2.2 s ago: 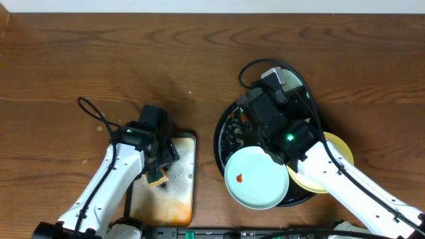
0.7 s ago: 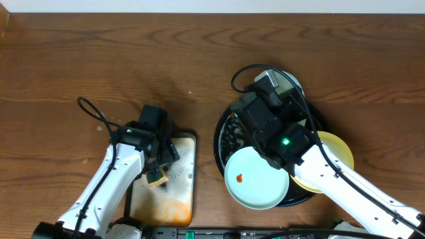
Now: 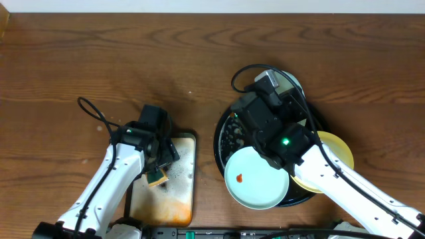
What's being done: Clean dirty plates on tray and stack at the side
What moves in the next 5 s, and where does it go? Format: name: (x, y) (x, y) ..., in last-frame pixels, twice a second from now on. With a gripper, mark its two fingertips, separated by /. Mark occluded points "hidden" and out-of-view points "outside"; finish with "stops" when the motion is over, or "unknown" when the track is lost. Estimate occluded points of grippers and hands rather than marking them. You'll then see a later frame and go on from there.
pale green plate: (283, 98) (283, 98) (288, 97) (317, 97) (355, 107) (363, 109) (367, 115) (371, 119) stops
light blue plate: (256, 177) (256, 177) (256, 177) (256, 177) (256, 177) (256, 177) (256, 177) (256, 177) (256, 177) (256, 177) (255, 167)
robot's right gripper: (299, 89)/(299, 89) (299, 89)/(299, 89) (299, 88)/(299, 88) (335, 87)/(335, 87) (402, 103)/(402, 103) (395, 114)/(395, 114) (384, 133)/(384, 133) (374, 107)/(381, 113) (270, 136)/(282, 135) (253, 160)/(254, 159) (247, 133)/(247, 133)

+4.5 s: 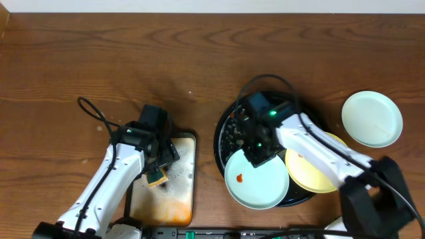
light blue plate: (256, 177) (255, 167) (253, 157) (252, 150) (251, 159) (251, 165) (252, 161) (253, 155) stops
yellow plate: (319, 161) (319, 161) (319, 161) (319, 160) (319, 151) (319, 143) (317, 138) (317, 138) stops
robot's right gripper: (253, 160)/(254, 159) (247, 133)/(247, 133) (250, 127)/(252, 126) (265, 159)/(280, 159) (268, 167)/(271, 168) (278, 158)/(280, 158) (277, 155)/(281, 156) (283, 160)/(285, 161) (275, 150)/(286, 150) (277, 150)/(282, 149) (279, 147)/(279, 147)

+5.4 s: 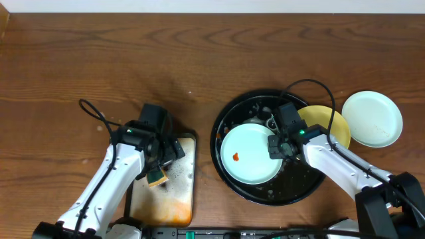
green and yellow sponge: (156, 176) (156, 176) (156, 177) (156, 177) (161, 176) (171, 177) (171, 174) (170, 175) (171, 178) (185, 161) (221, 153)
robot's left gripper: (152, 167)/(179, 153) (152, 169)/(158, 165) (157, 172)/(160, 170) (150, 174)/(165, 166) (159, 173)/(162, 171) (166, 173)/(182, 169) (173, 166)/(175, 166) (165, 169)/(181, 165) (175, 169)/(176, 169) (179, 149)/(181, 148) (234, 140)/(235, 140)

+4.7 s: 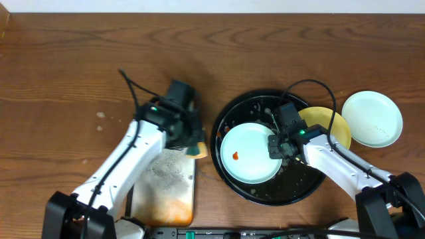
light blue plate: (252, 153) (252, 153) (252, 153) (251, 153) (249, 151) (250, 152) (252, 152) (252, 152) (257, 153) (258, 153) (262, 157)
green and yellow sponge: (195, 149) (238, 155) (248, 160) (235, 158) (225, 154) (201, 151) (169, 166) (160, 171) stops
robot's left gripper: (199, 137)/(201, 137) (247, 146)/(249, 146) (253, 153)/(254, 153) (237, 152)/(238, 152) (222, 147)/(224, 146) (202, 140)/(203, 140) (161, 158)/(163, 157) (151, 168)/(171, 160) stops
robot's right gripper: (279, 148)/(279, 148) (279, 148)/(279, 148) (279, 148)/(279, 148) (278, 148)/(278, 148) (278, 148)/(278, 148) (279, 149)/(279, 149) (284, 147)/(284, 147) (277, 149)/(284, 148) (277, 153)/(280, 152) (282, 160)/(287, 159) (283, 159)/(288, 159)

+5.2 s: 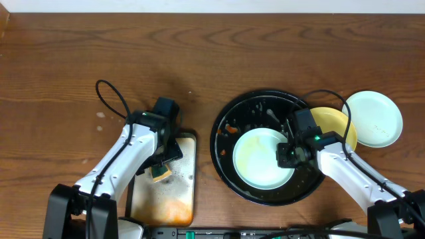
light blue plate: (264, 159) (264, 159) (263, 159) (261, 159) (256, 158) (257, 153) (255, 151) (251, 152) (257, 148) (267, 140) (274, 132)
robot's right gripper: (280, 158)/(285, 158) (284, 163)/(290, 162) (289, 159)/(295, 158) (280, 155)/(289, 155) (277, 147)/(282, 147) (288, 132)/(288, 132) (289, 147)/(294, 146) (279, 154)/(281, 154) (284, 144)/(284, 144) (296, 133)/(296, 133) (286, 124)/(286, 124)

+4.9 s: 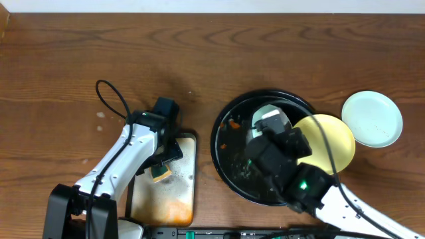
light blue plate: (271, 131) (288, 135) (286, 140) (285, 143) (284, 143) (278, 139) (274, 136) (270, 132) (265, 129) (269, 129) (269, 129)
robot's right gripper: (288, 124)/(288, 124) (286, 121)/(286, 121) (287, 121)/(287, 121) (313, 129)/(330, 132) (305, 139)/(315, 143) (309, 140)/(309, 140) (306, 132)/(306, 132) (292, 126)/(292, 126) (285, 126)/(285, 126) stops

